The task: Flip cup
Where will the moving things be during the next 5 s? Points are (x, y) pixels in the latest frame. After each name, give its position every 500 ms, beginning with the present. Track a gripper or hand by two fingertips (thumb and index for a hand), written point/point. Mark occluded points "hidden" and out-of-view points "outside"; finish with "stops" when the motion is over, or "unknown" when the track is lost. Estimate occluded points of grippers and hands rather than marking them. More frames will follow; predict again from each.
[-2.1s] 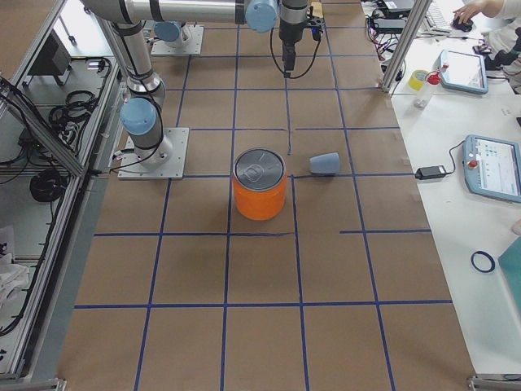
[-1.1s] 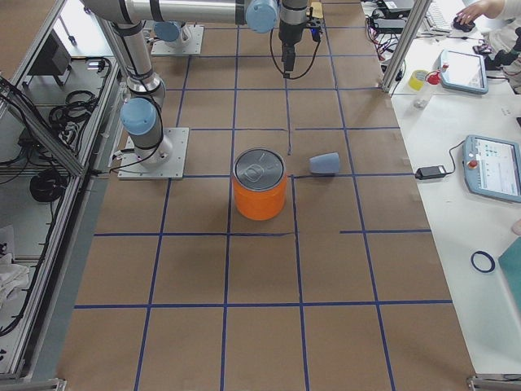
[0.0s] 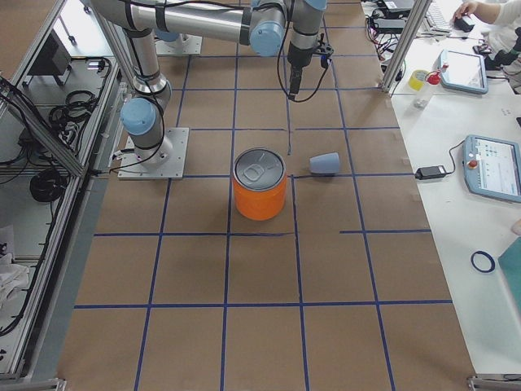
light blue cup: (325, 164) (325, 164) (325, 164) (325, 164) (326, 161) (328, 159) (330, 157) (326, 134) (322, 110) (317, 89) (309, 78)
human hand on the left: (460, 16)/(453, 16) (463, 16)/(457, 16) (467, 16)/(461, 16) (470, 16)/(465, 15) (471, 18)/(465, 17) (471, 21)/(464, 18) (471, 23)/(464, 19) (467, 21)/(460, 17) (463, 19)/(455, 16) (459, 17)/(452, 14) (462, 14)/(455, 11)
robot's right gripper: (293, 85)/(292, 101) (314, 106)/(312, 122) (327, 134)/(325, 150) (329, 147)/(327, 163) (325, 154)/(324, 170) (328, 158)/(327, 173) (336, 156)/(335, 169) (336, 121)/(338, 133) (324, 91)/(332, 100) (313, 83)/(327, 86) (298, 70)/(314, 69)

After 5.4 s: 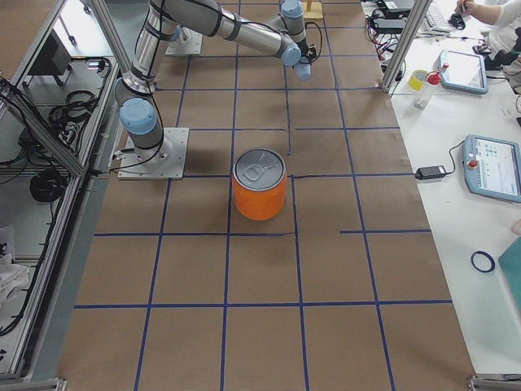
light blue cup: (303, 70) (297, 70) (292, 68) (291, 65) stops
robot's left gripper: outside outside outside outside outside outside outside (281, 4)/(283, 11) (286, 35)/(287, 39) (289, 48)/(290, 51) (291, 55)/(293, 55)
robot's right gripper: (291, 68)/(307, 65) (286, 70)/(300, 67) (283, 67)/(299, 64) (283, 60)/(301, 58) (298, 59)/(317, 60) (323, 65)/(339, 75) (316, 63)/(322, 80) (303, 63)/(304, 79) (301, 65)/(302, 82) (297, 59)/(298, 75) (294, 55)/(296, 71)

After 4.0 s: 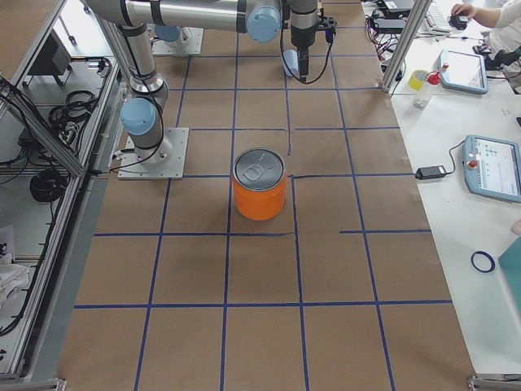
light blue cup: (291, 63) (290, 63) (290, 63) (295, 57) (306, 41) (311, 33) stops
robot's left gripper: (286, 35)/(287, 39) (289, 48)/(290, 51) (291, 55)/(293, 55) (296, 53)/(296, 53) (311, 36)/(311, 36) (314, 22)/(314, 23) (313, 24)/(313, 24) (312, 25)/(312, 26) (308, 12)/(310, 22) outside outside
robot's right gripper: (301, 65)/(302, 82) (297, 59)/(298, 75) (294, 55)/(296, 71) (293, 57)/(295, 72) (292, 57)/(295, 73) (292, 58)/(294, 73) (291, 59)/(293, 74) (291, 59)/(293, 75) (290, 60)/(293, 75) (290, 61)/(293, 77) (286, 60)/(289, 75)

